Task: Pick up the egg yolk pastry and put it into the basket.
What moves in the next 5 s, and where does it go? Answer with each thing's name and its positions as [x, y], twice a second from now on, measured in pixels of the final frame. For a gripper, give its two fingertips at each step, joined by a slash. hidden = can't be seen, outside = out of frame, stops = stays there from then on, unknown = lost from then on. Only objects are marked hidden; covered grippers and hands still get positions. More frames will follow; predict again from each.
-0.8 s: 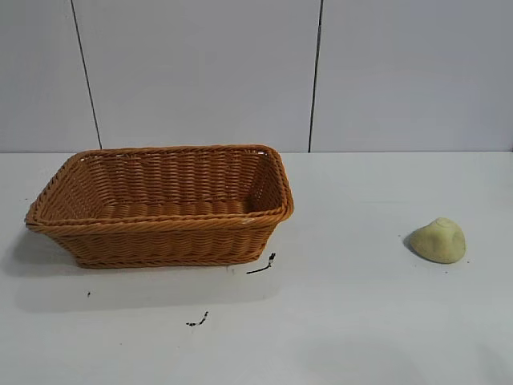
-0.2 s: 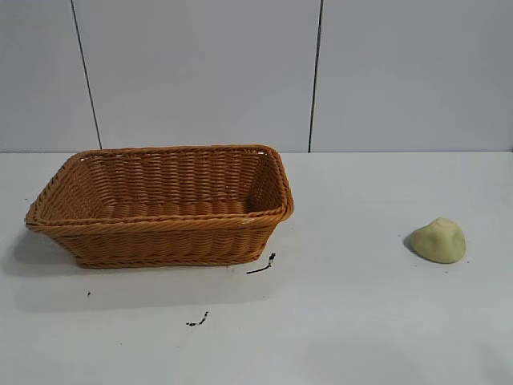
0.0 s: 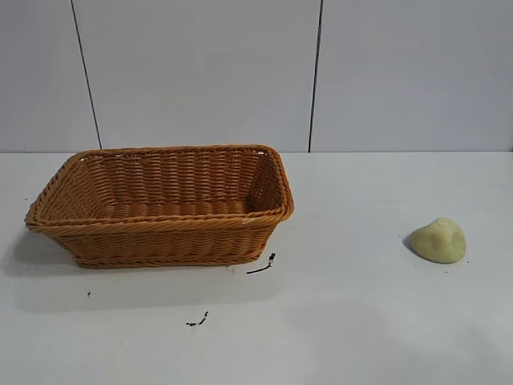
pale yellow egg yolk pastry: [438, 241] [438, 241] [438, 241] [438, 241] [438, 241] [439, 240] [439, 198] [419, 116] [315, 83] [215, 134] [193, 198]
robot's right gripper: outside outside [488, 150]/outside [439, 212]/[489, 211] [414, 223]/[461, 222] [412, 244]/[458, 243] [430, 231]/[444, 231] [421, 113]/[435, 112] [307, 80]/[320, 79] [184, 137]/[197, 134] [183, 201]/[198, 196]

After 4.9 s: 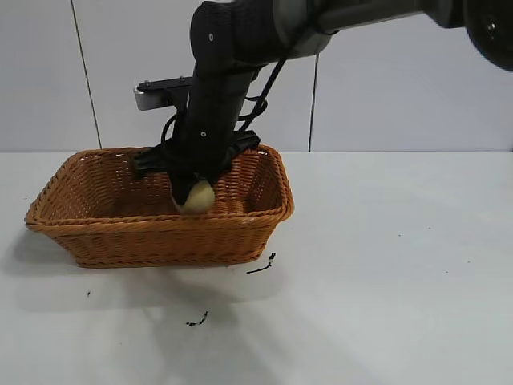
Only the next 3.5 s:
robot's right gripper: [184, 200]/[197, 196] [167, 161]/[210, 151] [254, 96]/[295, 91] [384, 89]/[426, 88] [417, 65]/[465, 64] outside outside outside

